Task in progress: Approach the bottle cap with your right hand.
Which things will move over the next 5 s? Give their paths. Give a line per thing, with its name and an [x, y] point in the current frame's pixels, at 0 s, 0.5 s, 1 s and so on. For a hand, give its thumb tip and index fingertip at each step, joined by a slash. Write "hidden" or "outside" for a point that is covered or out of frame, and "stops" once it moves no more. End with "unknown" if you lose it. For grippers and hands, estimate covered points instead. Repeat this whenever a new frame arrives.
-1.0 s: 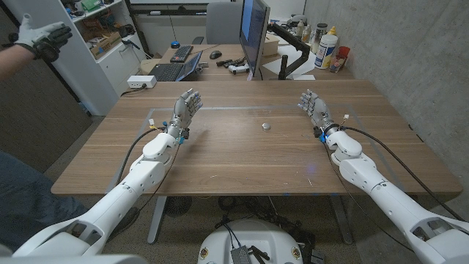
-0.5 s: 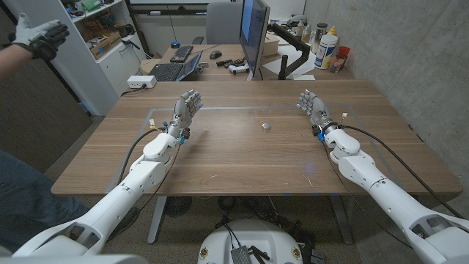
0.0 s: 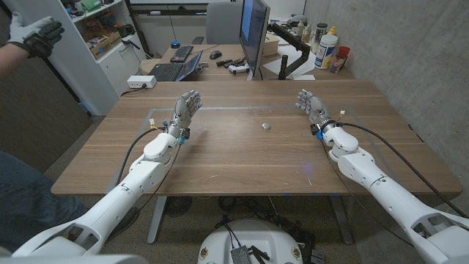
right robot hand: [313, 98]/[303, 90] [309, 98]/[299, 90] [306, 97]/[295, 90] [303, 96]/[292, 89] [300, 95]/[288, 89] [296, 95]/[284, 89] [294, 95]/[281, 90] [290, 95]/[278, 90] [286, 95]/[274, 90] [281, 95]/[270, 91] [277, 95]/[265, 93]
gloved human hand: [16, 13]/[52, 18] [11, 12]/[45, 15] [4, 12]/[38, 12] [1, 11]/[31, 9] [0, 12]/[22, 6] [0, 12]/[17, 6] [0, 14]/[7, 4] [0, 16]/[2, 3] outside outside outside

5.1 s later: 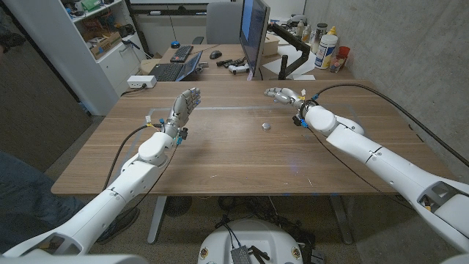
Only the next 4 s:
left robot hand: [182, 95]/[195, 89] [181, 95]/[194, 88] [180, 95]/[193, 88] [180, 95]/[193, 88] [178, 95]/[192, 87] [177, 95]/[191, 87] [175, 94]/[189, 87] [173, 93]/[186, 86] [171, 92]/[185, 85]
right robot hand: [276, 95]/[265, 93] [272, 97]/[261, 95] [267, 99]/[259, 98] [264, 101]/[256, 101] [260, 104]/[253, 105] [257, 107]/[250, 108] [255, 109]/[248, 110] [253, 110]/[247, 112] [251, 111]/[246, 114]

